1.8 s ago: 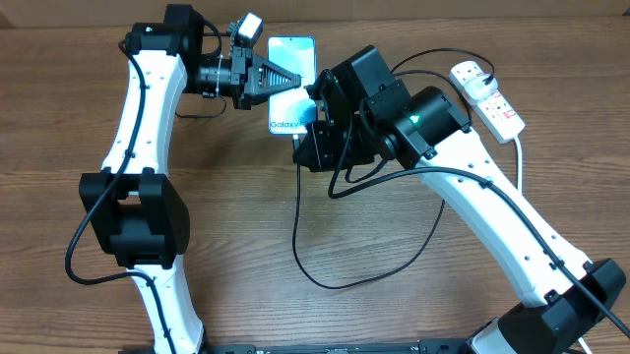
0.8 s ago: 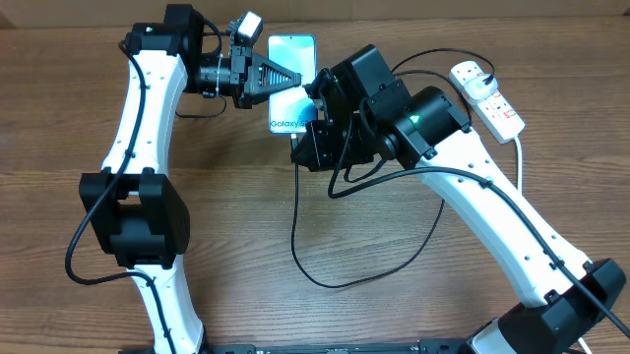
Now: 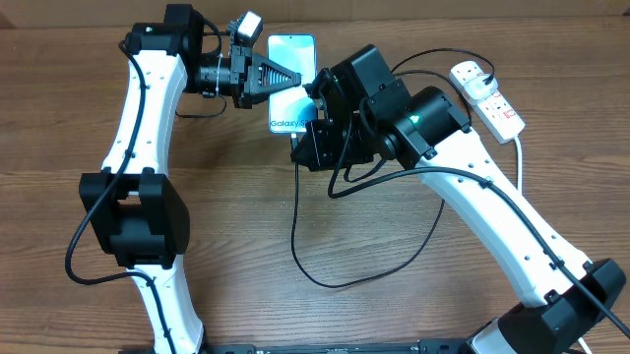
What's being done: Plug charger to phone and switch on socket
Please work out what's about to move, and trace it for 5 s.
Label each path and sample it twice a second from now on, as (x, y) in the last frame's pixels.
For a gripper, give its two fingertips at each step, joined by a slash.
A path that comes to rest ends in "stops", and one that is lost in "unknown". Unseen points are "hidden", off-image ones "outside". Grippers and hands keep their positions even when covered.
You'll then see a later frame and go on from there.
blue-screen smartphone: (292, 84) (292, 83) (292, 83) (292, 84) (289, 82) (287, 82) (285, 83) (285, 85) (287, 88) (290, 91) (297, 100)
robot's left gripper: (298, 79)/(298, 79) (298, 79)/(298, 79) (298, 79)/(298, 79) (298, 80)/(298, 80) (296, 78)/(296, 78) (294, 80)/(294, 79) (292, 82)/(292, 82) (292, 83)/(292, 83) (294, 88)/(294, 88) (298, 89)/(298, 89) (297, 99)/(297, 99)
robot's right gripper: (298, 158)/(298, 158) (298, 158)/(298, 158) (297, 157)/(297, 157) (299, 156)/(299, 156) (295, 151)/(295, 151) (294, 150)/(294, 150) (292, 151)/(292, 151) (291, 152)/(291, 152) (286, 140)/(302, 139) (296, 131)/(338, 132) (371, 116)/(418, 129)

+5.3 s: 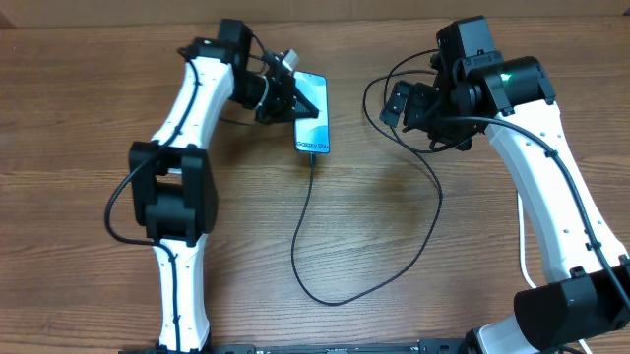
blue-screen smartphone: (311, 112) (307, 129) (305, 136) (304, 138) stops
robot's left gripper: (315, 113)/(315, 113) (308, 127)/(308, 127) (307, 136)/(309, 135) (295, 140)/(306, 137) (283, 142)/(301, 138) (276, 144)/(298, 139) (213, 93)/(261, 85) (181, 78)/(236, 66) stops
robot's right gripper: (385, 117)/(433, 133) (387, 124)/(435, 139) (387, 126)/(434, 141) (387, 126)/(434, 141) (386, 125)/(433, 140) (389, 118)/(437, 133) (434, 79)/(482, 99) (519, 65)/(557, 95) (511, 86)/(547, 113) (505, 87)/(540, 114) (507, 95)/(540, 122)

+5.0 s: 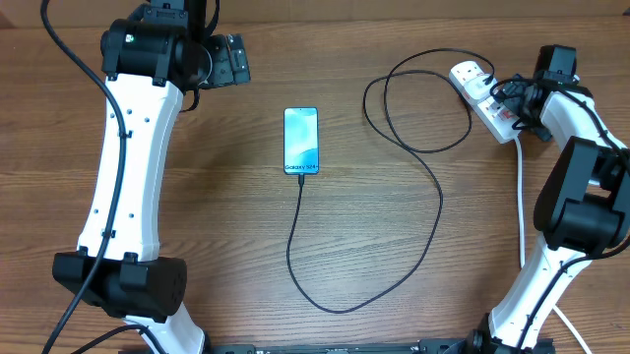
robot's right gripper: (507, 95)/(540, 122) (499, 92)/(530, 119) (495, 96)/(526, 124) (494, 107)/(526, 135) (551, 87)/(591, 127) (535, 153)/(580, 194) (506, 188)/(550, 227) (499, 183)/(541, 222) (488, 193)/(526, 227) (467, 197)/(514, 201) (451, 200)/(501, 189)

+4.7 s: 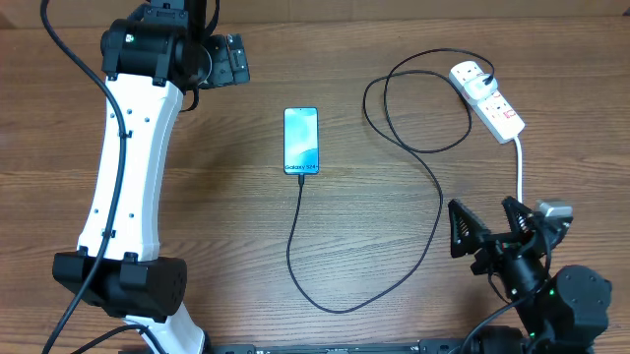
robot's left gripper: (180, 78)/(235, 66) (180, 78)/(235, 66) (180, 78)/(235, 66) (180, 78)/(235, 66) (180, 78)/(235, 66) (180, 78)/(235, 66) (180, 78)/(235, 66) (180, 78)/(235, 66) (180, 78)/(235, 66) (180, 78)/(235, 67) (173, 100)/(229, 87)
robot's right gripper: (454, 203)/(503, 198) (446, 200)/(497, 188) (441, 202)/(491, 187) (439, 201)/(492, 185) (441, 203)/(492, 192) (450, 200)/(505, 193) stops

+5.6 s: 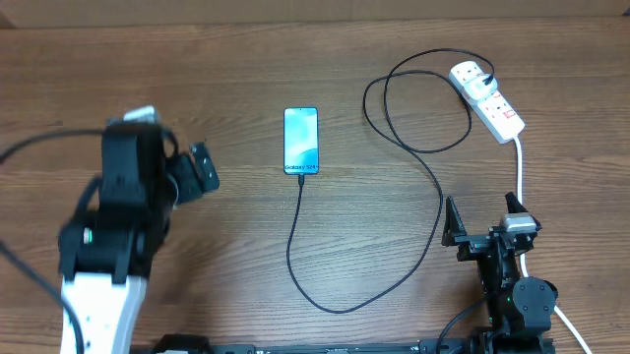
robot's left gripper: (146, 173)/(202, 155) (157, 199)/(209, 183) (171, 201)/(226, 204) (165, 194)/(222, 199) (155, 209)/(207, 203) stops

